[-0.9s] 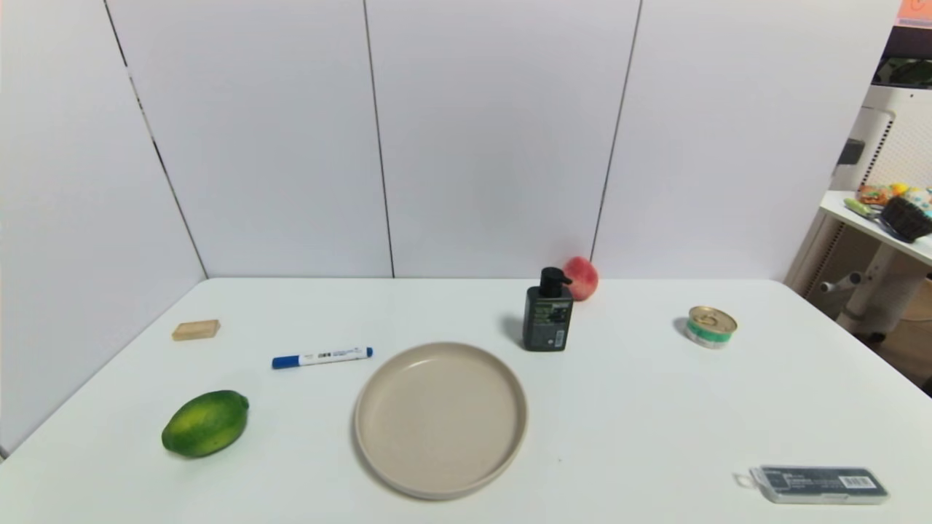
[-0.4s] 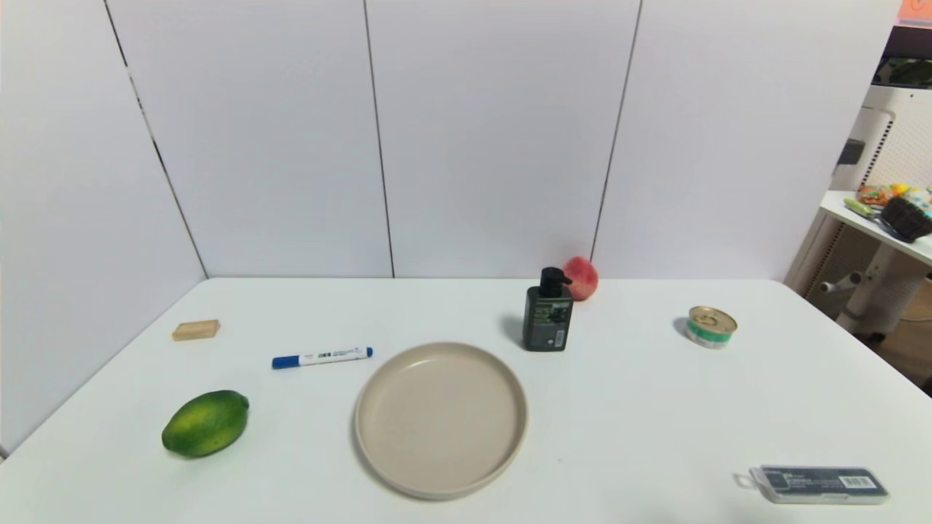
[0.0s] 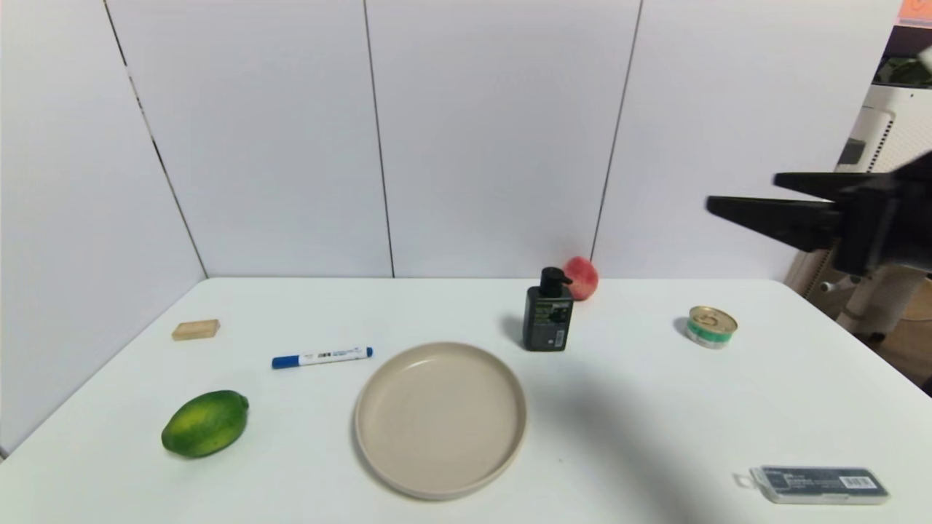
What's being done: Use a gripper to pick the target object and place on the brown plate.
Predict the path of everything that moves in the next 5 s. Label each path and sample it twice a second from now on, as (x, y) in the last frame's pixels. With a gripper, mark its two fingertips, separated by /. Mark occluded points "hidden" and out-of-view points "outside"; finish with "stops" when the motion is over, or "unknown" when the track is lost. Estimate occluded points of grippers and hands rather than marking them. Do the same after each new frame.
dark pump bottle: (548, 313) (548, 313) (548, 313) (548, 313) (548, 313) (549, 312) (553, 316) (525, 295) (481, 336) (465, 364) (457, 373)
robot's right gripper: (726, 201)/(795, 178) (608, 281)/(652, 249) (597, 343)/(621, 304) (561, 333)/(584, 295) (541, 325)/(563, 290) (535, 316)/(549, 294) (542, 318)/(550, 305) (507, 282)/(517, 270) (466, 349)/(478, 331) (447, 364)/(460, 345) (444, 373)/(456, 354)

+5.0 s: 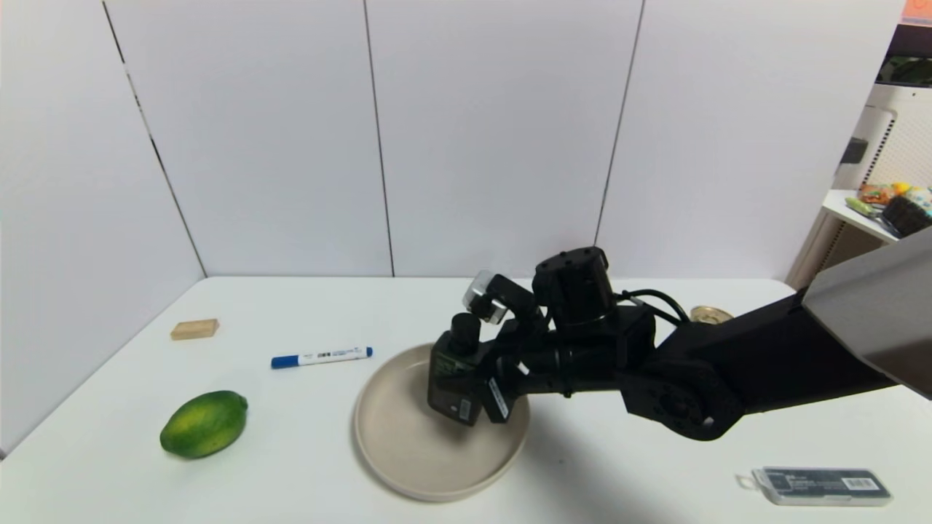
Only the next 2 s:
robot's right gripper: (444, 373)/(456, 354) (441, 381)/(467, 342) (537, 390)/(567, 338) (792, 508)/(839, 437) outside

